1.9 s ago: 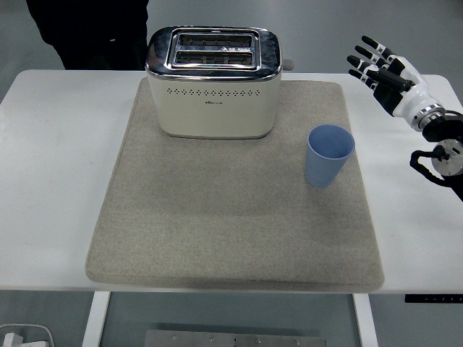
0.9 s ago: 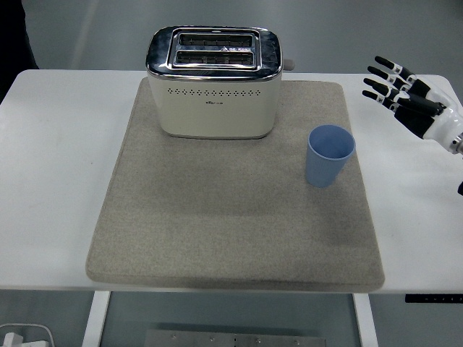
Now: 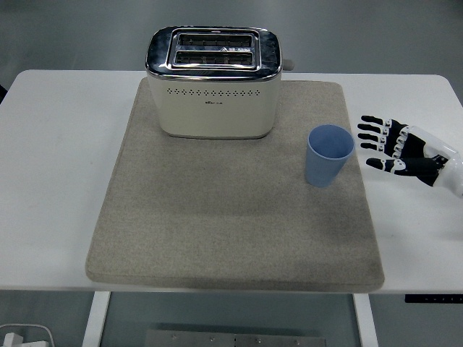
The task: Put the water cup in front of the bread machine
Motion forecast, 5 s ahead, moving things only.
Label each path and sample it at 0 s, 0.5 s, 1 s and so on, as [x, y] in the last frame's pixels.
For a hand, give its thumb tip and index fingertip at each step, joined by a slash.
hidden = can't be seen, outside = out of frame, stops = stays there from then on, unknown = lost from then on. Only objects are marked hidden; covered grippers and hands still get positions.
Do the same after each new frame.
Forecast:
blue plastic cup: [328, 154] [328, 154] [328, 154] [328, 154] [325, 154] [325, 154] [324, 156] [313, 156] [284, 157] [252, 159] [223, 161]
black and white robot hand: [367, 162]/[362, 118] [353, 168]/[351, 124] [342, 170]/[342, 126] [329, 171]/[330, 127] [318, 170]/[320, 125] [316, 167]/[318, 124] [314, 165]/[314, 124] [302, 165]/[301, 123] [273, 169]/[271, 125] [240, 172]/[238, 126] [211, 175]/[210, 129]

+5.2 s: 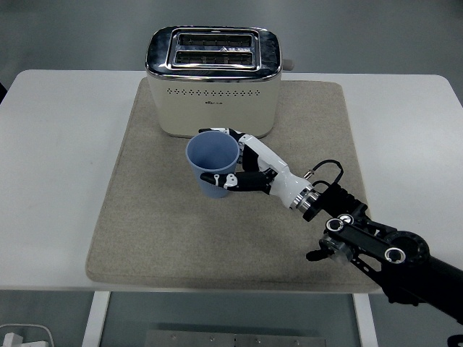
blue plastic cup: [213, 162] [205, 160] [207, 160] [213, 159] [214, 158] [212, 159] [214, 159] [218, 158] [223, 157] [225, 156] [227, 157]
black and white robot hand: [200, 176]/[199, 131] [191, 173]/[191, 128] [193, 172]/[194, 130] [199, 171]/[203, 128] [198, 170]/[205, 123] [195, 168]/[203, 117] [197, 167]/[205, 115] [202, 164]/[211, 114] [214, 162]/[222, 113] [225, 161]/[234, 112] [235, 160]/[243, 111]

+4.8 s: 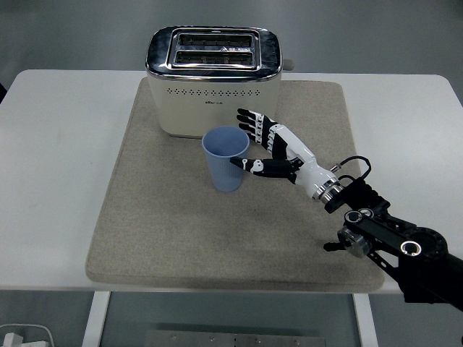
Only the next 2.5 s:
black and white robot hand: [230, 160]/[238, 111] [243, 160]/[250, 111] [271, 142]/[280, 97] [306, 108]/[311, 71] [332, 97]/[317, 66] [342, 85]/[331, 59]

